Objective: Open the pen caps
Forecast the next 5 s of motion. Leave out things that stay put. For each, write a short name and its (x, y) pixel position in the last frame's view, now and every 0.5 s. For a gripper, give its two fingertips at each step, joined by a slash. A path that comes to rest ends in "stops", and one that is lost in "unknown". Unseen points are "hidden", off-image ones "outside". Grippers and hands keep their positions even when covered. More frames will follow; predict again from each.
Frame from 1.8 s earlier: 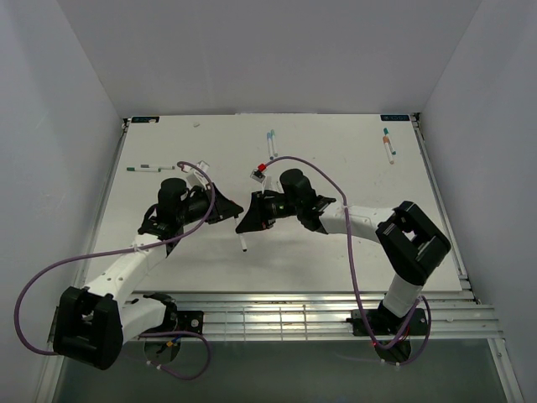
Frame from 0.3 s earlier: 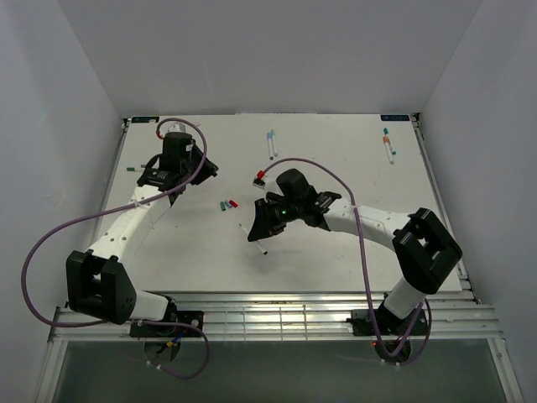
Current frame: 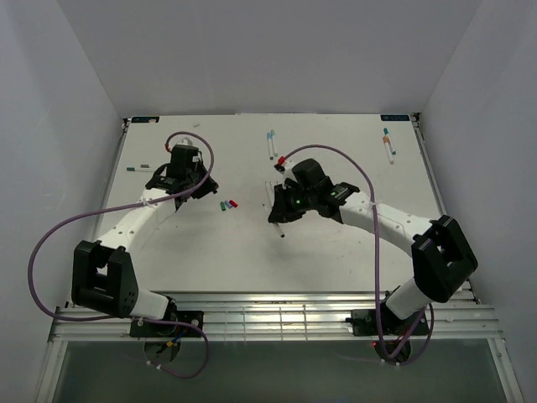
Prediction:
white pen with black end: (274, 221) (305, 197) (304, 194) (300, 192) (296, 192) stops
black pen cap: (215, 191) (221, 216) stops
robot's left gripper: (214, 187)/(216, 185) (220, 214)/(222, 213) (215, 209)/(221, 207) (210, 209)/(221, 204) (199, 193)/(213, 185) (176, 181)/(188, 168) (159, 171)/(169, 159) (163, 168)/(171, 156) (166, 167)/(173, 157) stops
robot's right gripper: (271, 218)/(272, 218) (303, 195)/(304, 195) (302, 193)/(303, 193) (300, 194)/(301, 194) (291, 190)/(295, 189) (289, 187)/(297, 186) (292, 189)/(301, 187) (292, 195)/(301, 193) stops

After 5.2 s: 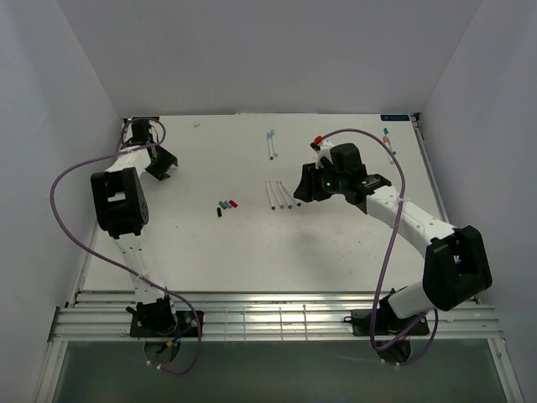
white pen with dark green end: hidden hidden hidden (144, 169) (143, 168) (142, 168) (143, 179) (202, 180) (240, 186) (266, 196) (267, 199)
dark green pen cap: hidden hidden hidden hidden hidden hidden hidden (216, 165) (239, 171) (269, 180) (269, 183)
robot's left gripper: (168, 175)/(175, 166) (154, 176)/(162, 166) (154, 179)/(162, 169) (152, 176)/(160, 167) (146, 176)/(154, 168) (145, 176)/(150, 172) (148, 185)/(149, 184) (188, 188)/(189, 187) (261, 205)/(262, 205) (266, 206)/(267, 205) (267, 207)/(268, 207)
robot's right gripper: (295, 195)/(304, 192) (295, 195)/(304, 192) (295, 195)/(304, 192) (295, 195)/(304, 192) (296, 195)/(305, 192) (296, 196)/(305, 194) (297, 194)/(306, 192) (289, 200)/(297, 197) (271, 194)/(276, 194) (267, 192)/(273, 193) (262, 197)/(262, 197)

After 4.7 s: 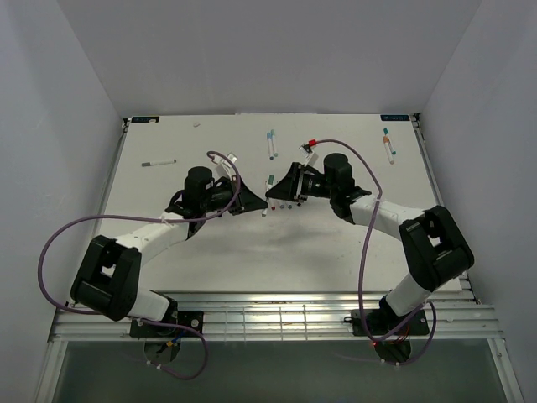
white pen with dark green end: (268, 196) (266, 202) (266, 214) (265, 218) (263, 213) (263, 211) (265, 231) (283, 202) (301, 184) stops
dark green pen cap: (271, 180) (267, 185) (264, 197) (262, 200) (260, 197) (246, 187) (208, 175) (209, 195) (211, 210) (212, 215) (215, 216)
robot's left gripper: (267, 205)/(268, 205) (264, 207)/(269, 205) (263, 194)/(269, 193) (264, 195)/(267, 195) (263, 189)/(263, 189) (251, 185)/(251, 185) (206, 164)/(206, 164) (209, 197)/(209, 197) (212, 207)/(212, 207) (212, 212)/(214, 210) (212, 214)/(216, 211)
robot's right gripper: (265, 193)/(270, 195) (261, 200)/(262, 200) (262, 213)/(263, 213) (260, 214)/(261, 214) (260, 208)/(261, 208) (259, 203)/(260, 203) (257, 240)/(258, 240) (288, 200)/(290, 199) (300, 183)/(301, 183) stops

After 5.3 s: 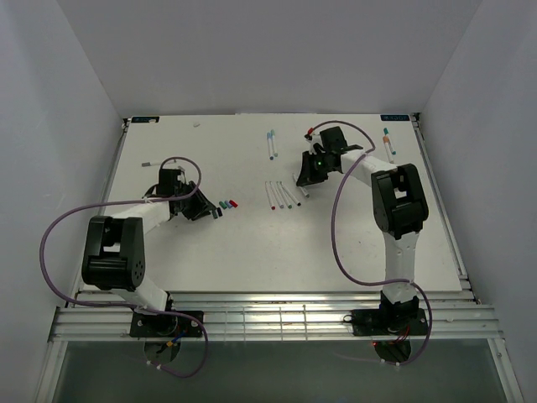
robot's left gripper: (210, 211)/(215, 207) (200, 176)/(210, 167) (167, 170)/(176, 158) (158, 160)/(166, 149) (154, 158)/(162, 147) (161, 154)/(168, 145) (167, 163)/(173, 156) (174, 182)/(180, 176) (162, 183)/(170, 176) (161, 180)/(170, 172) (160, 178)/(169, 170)
robot's right gripper: (298, 184)/(300, 184) (294, 186)/(300, 186) (294, 179)/(303, 178) (297, 199)/(306, 197) stops

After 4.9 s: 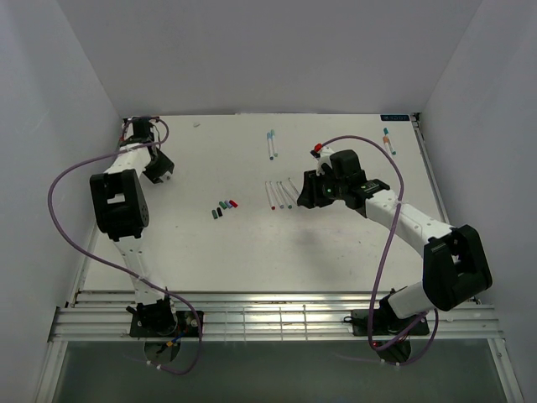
white pen with grey end: (155, 170) (155, 169) (154, 169) (155, 168) (181, 170) (244, 187) (258, 192) (257, 191) (257, 195) (257, 204) (253, 210)
grey pen cap: hidden hidden hidden hidden hidden (245, 171) (259, 175) (258, 175) (257, 178) (255, 186) (251, 192)
robot's left gripper: (162, 181)/(170, 173) (157, 176)/(165, 169) (155, 176)/(161, 172) (157, 175)/(158, 175) (176, 161)/(177, 160) (243, 195)/(244, 194) (256, 199)/(257, 198) (257, 198)/(257, 198) (253, 199)/(259, 197) (249, 190)/(256, 189) (253, 189)/(255, 189)
robot's right gripper: (298, 201)/(307, 198) (298, 201)/(307, 198) (298, 200)/(307, 198) (298, 200)/(307, 198) (293, 200)/(301, 198) (272, 193)/(280, 192) (260, 191)/(265, 192) (255, 192)/(258, 193) (255, 196)/(255, 196) (254, 205)/(254, 205) (250, 208)/(250, 208)

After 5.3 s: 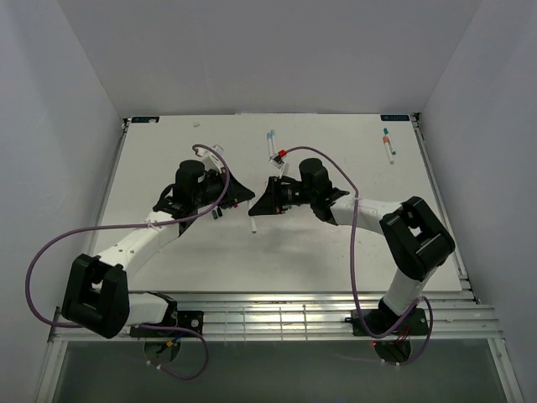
white pen with grey end: (251, 213) (252, 254) (277, 222) (306, 181) (313, 185) (312, 188) (311, 189) (305, 192) stops
grey pen cap: (248, 195) (230, 173) (219, 186) (210, 206) (207, 212) (209, 217) stops
robot's left gripper: (251, 194)/(253, 193) (238, 176)/(240, 175) (218, 177)/(220, 176) (212, 204)/(214, 203) (207, 209)/(209, 208) (207, 217)/(210, 215) (205, 218)/(211, 214) (202, 183)/(209, 179) (211, 178)/(218, 174) (214, 187)/(221, 184) (216, 187)/(223, 184)
robot's right gripper: (249, 213)/(249, 212) (250, 251)/(250, 251) (261, 215)/(262, 215) (305, 179)/(306, 179) (314, 188)/(315, 188) (312, 187)/(313, 187) (311, 188)/(312, 188) (302, 190)/(307, 190) (296, 161)/(305, 161) (276, 145)/(288, 144) (268, 152)/(278, 150)

